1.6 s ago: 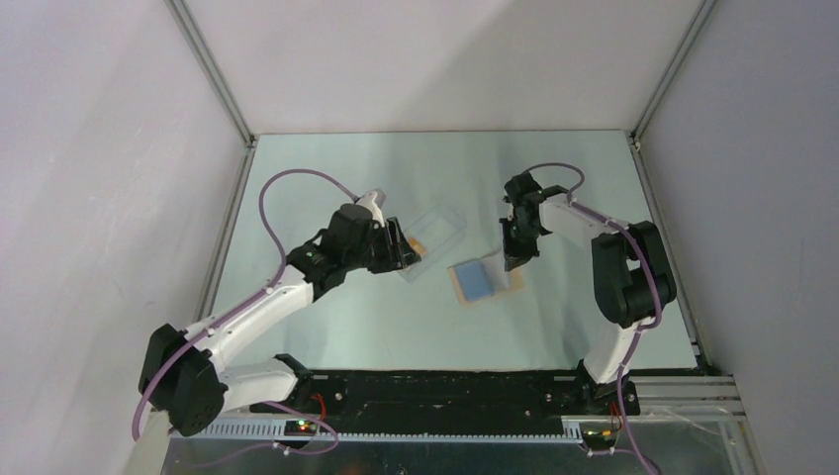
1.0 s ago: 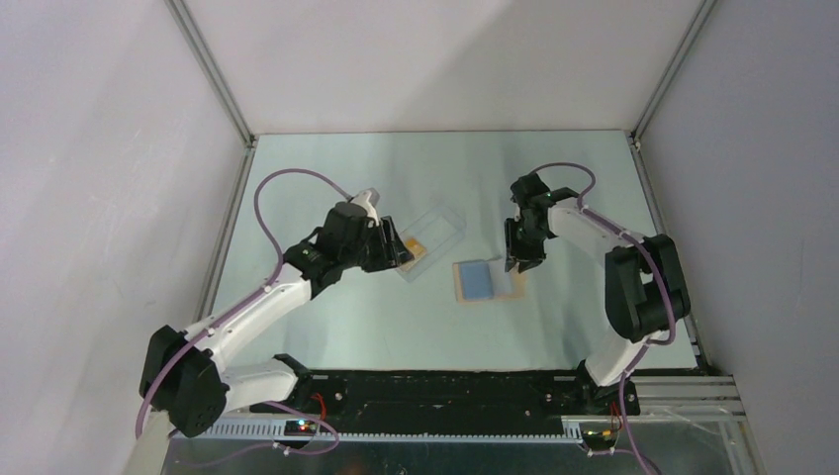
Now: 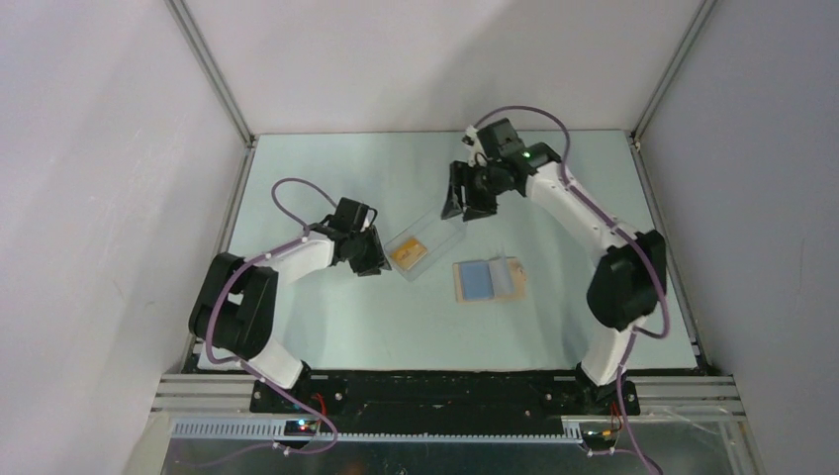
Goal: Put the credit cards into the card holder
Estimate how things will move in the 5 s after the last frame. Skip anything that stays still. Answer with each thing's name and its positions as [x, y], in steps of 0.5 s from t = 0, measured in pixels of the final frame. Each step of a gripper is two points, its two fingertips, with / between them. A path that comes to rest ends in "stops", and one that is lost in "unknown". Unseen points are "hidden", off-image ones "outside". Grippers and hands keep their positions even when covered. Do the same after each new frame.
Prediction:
robot's left gripper: [381, 271]/[389, 267] [378, 272]/[383, 270] [381, 255]/[395, 249] [388, 261]/[394, 258] stops
robot's right gripper: [444, 217]/[463, 219] [413, 217]/[427, 219] [419, 234]/[427, 234] [416, 242]/[425, 242] [420, 249]/[423, 249] [422, 250]/[423, 250] [417, 245]/[417, 245] [410, 246]/[415, 246] [414, 251]/[429, 249] [418, 246]/[427, 245] [423, 248]/[427, 248]

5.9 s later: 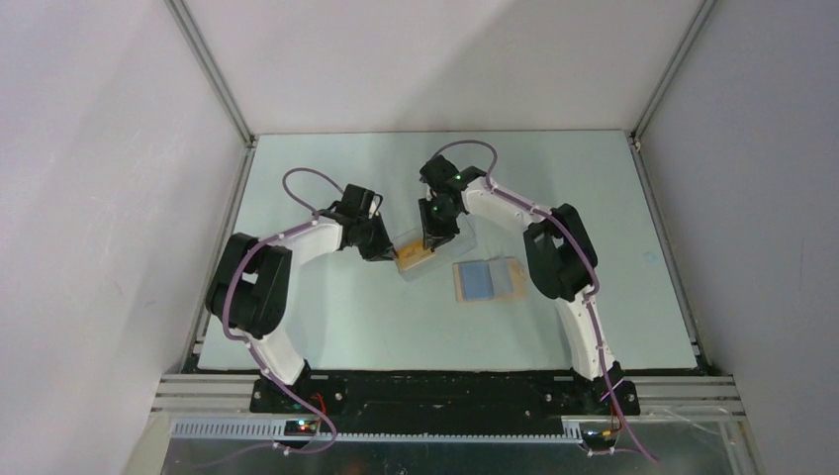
orange credit card: [413, 252] [412, 251] [412, 249] [410, 250] [407, 249] [406, 248] [405, 245] [424, 236] [443, 236] [454, 238] [454, 240]
robot's left gripper: [395, 257]/[396, 256] [396, 257]/[397, 256] [395, 257]/[396, 257] [395, 258]/[395, 258] [395, 258]/[396, 258] [394, 260]/[395, 259] [386, 241]/[399, 236] [397, 235]/[409, 230] [409, 239]/[415, 235] [446, 246]/[448, 246] [438, 260]/[439, 260]
robot's right gripper: [426, 247]/[432, 247] [426, 248]/[430, 248] [424, 244]/[424, 244] [413, 243]/[413, 243] [401, 245]/[411, 246] [405, 248]/[406, 248] [412, 244]/[412, 244] [437, 228]/[437, 228] [456, 234]/[456, 234] [465, 236]/[466, 236] [444, 238]/[458, 236]

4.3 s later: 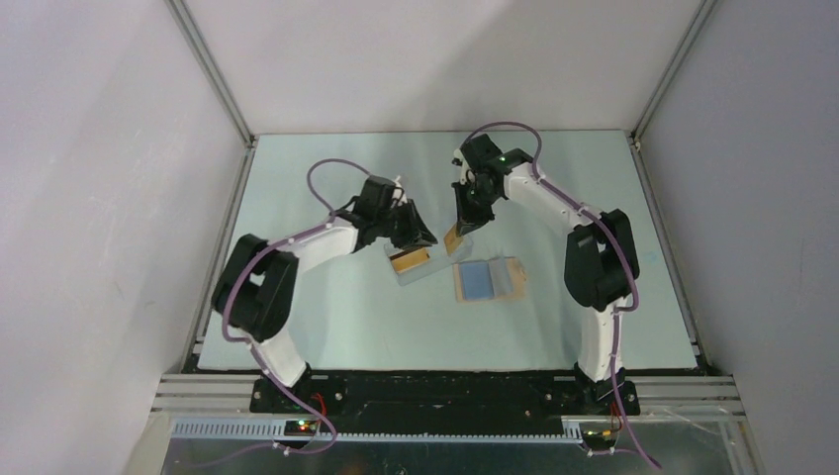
clear plastic tray: [429, 255] [429, 255] [429, 255] [429, 255] [429, 255] [424, 257] [417, 259] [407, 265] stops
orange credit card: [454, 237] [455, 239] [448, 243] [449, 247] [450, 249] [445, 252] [439, 256] [430, 262] stops
orange card with black stripe: [409, 258] [409, 258] [409, 258] [409, 258] [409, 258] [404, 259] [396, 260] [386, 265] stops
robot's left gripper: [433, 242]/[436, 241] [444, 255]/[445, 255] [436, 261]/[437, 261] [436, 260]/[436, 260] [423, 228]/[433, 224] [431, 251]/[441, 246] [426, 259]/[438, 254] [407, 272]/[420, 267] [412, 270]/[419, 268] [414, 263]/[420, 261] [420, 257]/[429, 255]
robot's right gripper: [459, 234]/[459, 234] [456, 236]/[468, 234] [439, 234]/[451, 234] [443, 232]/[457, 233] [456, 226]/[474, 229] [457, 234]/[469, 236] [456, 244]/[459, 244] [444, 257]/[446, 257] stops

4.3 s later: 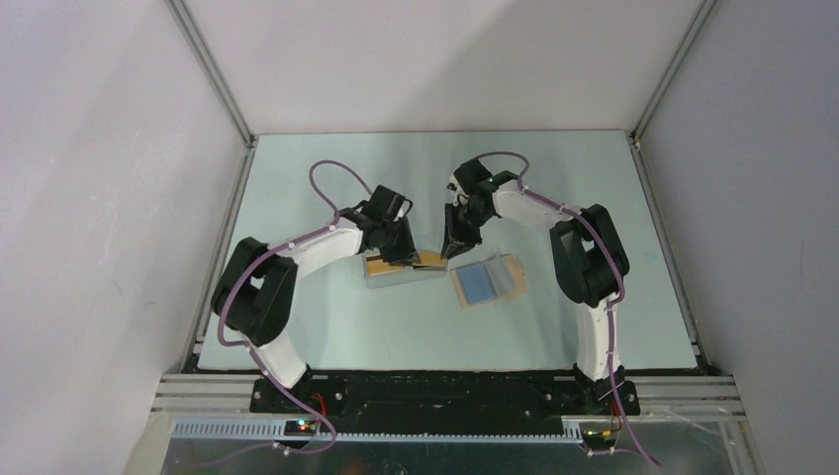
robot's left gripper: [414, 263]/[419, 261] [417, 259]/[426, 257] [426, 253]/[434, 252] [432, 251]/[441, 250] [436, 250]/[444, 249] [422, 257]/[428, 257] [412, 271]/[420, 271] [407, 275]/[418, 276] [411, 274]/[417, 274] [416, 264]/[419, 264] [409, 273]/[420, 273]

